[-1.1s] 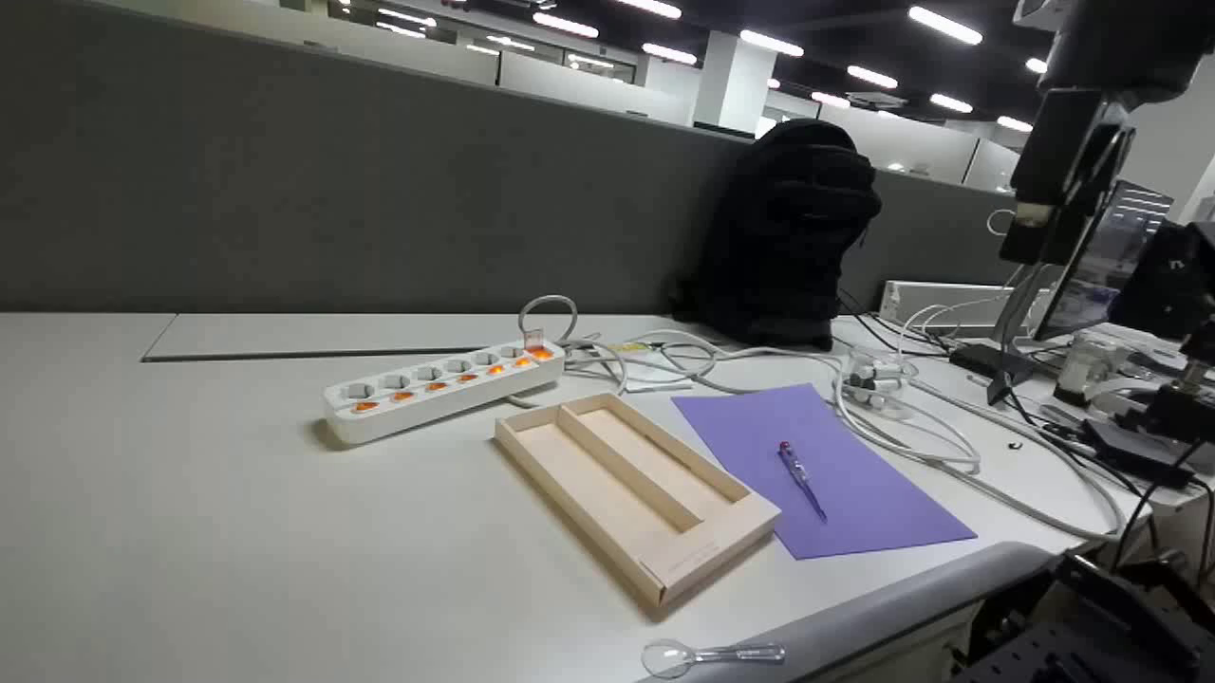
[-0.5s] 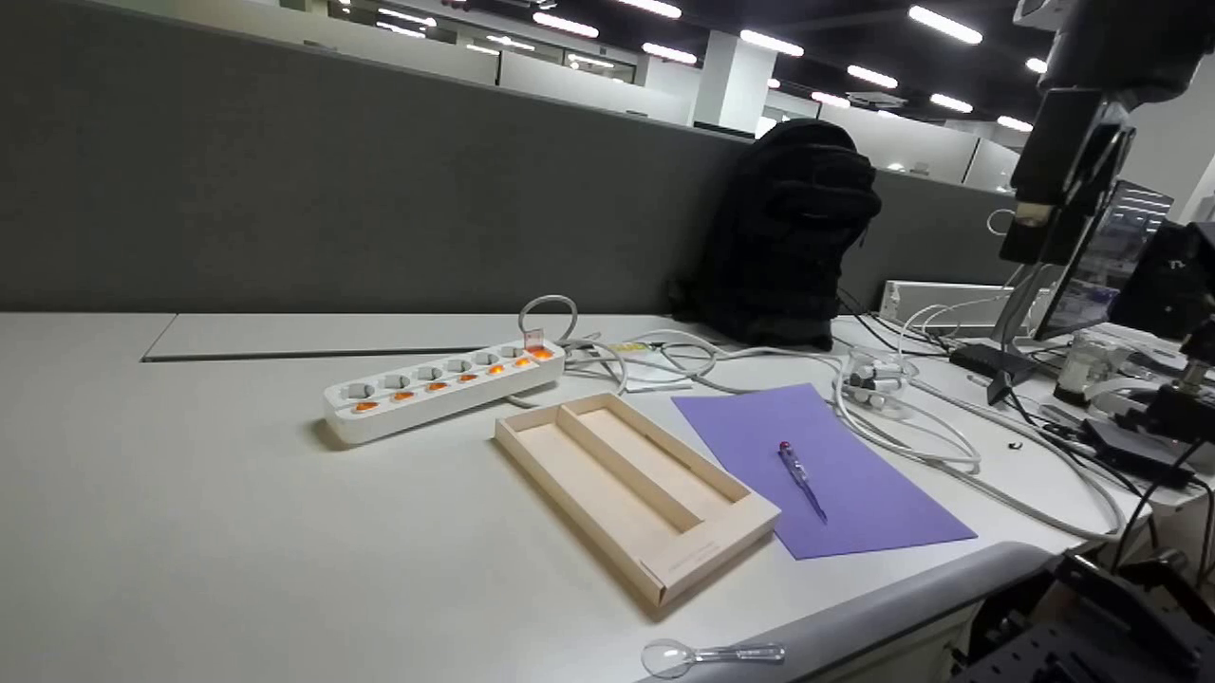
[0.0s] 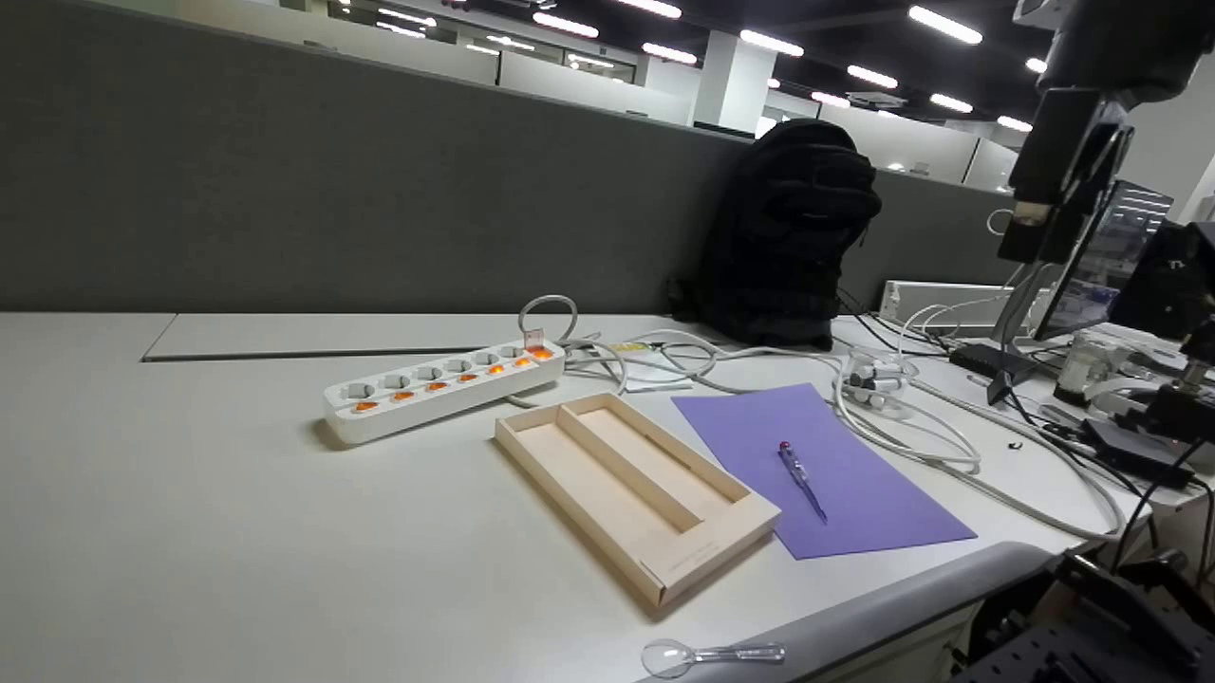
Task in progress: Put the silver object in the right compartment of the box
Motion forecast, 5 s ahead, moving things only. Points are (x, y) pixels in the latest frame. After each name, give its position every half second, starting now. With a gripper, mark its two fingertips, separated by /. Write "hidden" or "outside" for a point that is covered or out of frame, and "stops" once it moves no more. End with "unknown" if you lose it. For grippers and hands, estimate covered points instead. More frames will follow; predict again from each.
silver screwdriver with red cap: (801, 476) (801, 476) (801, 476) (801, 476) (801, 476) (801, 476) (801, 476) (801, 476) (806, 473) (811, 462) (782, 443)
gripper: (1046, 257)/(1018, 256) (995, 231)/(949, 234) (963, 287)/(900, 289) (933, 361)/(864, 361) (888, 395)/(820, 388) (866, 411)/(800, 403) (849, 431)/(785, 423) (848, 459)/(786, 453) (829, 465)/(800, 462) (815, 456)/(803, 455) (777, 427)/(765, 426)

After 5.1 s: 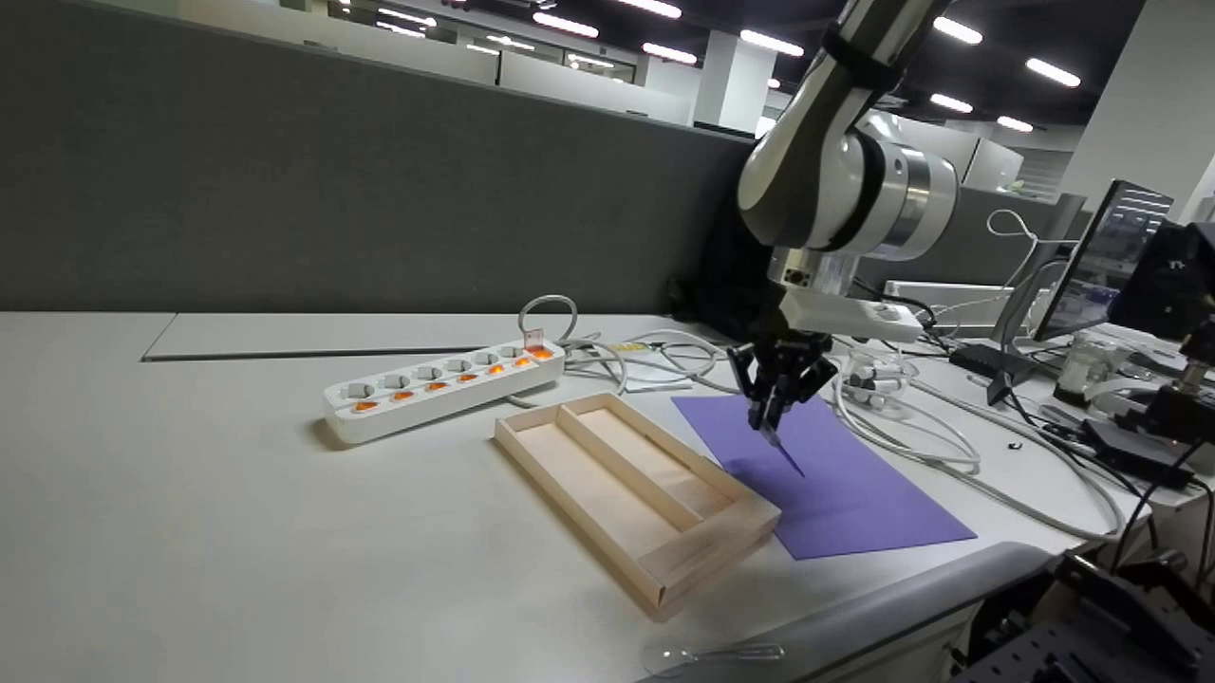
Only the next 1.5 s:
silver screwdriver with red cap: (777, 440) (722, 469) (702, 497) (699, 492)
gripper: (769, 426)/(757, 425) (711, 451)/(699, 451) (690, 479)/(678, 480) (706, 467)/(665, 471)

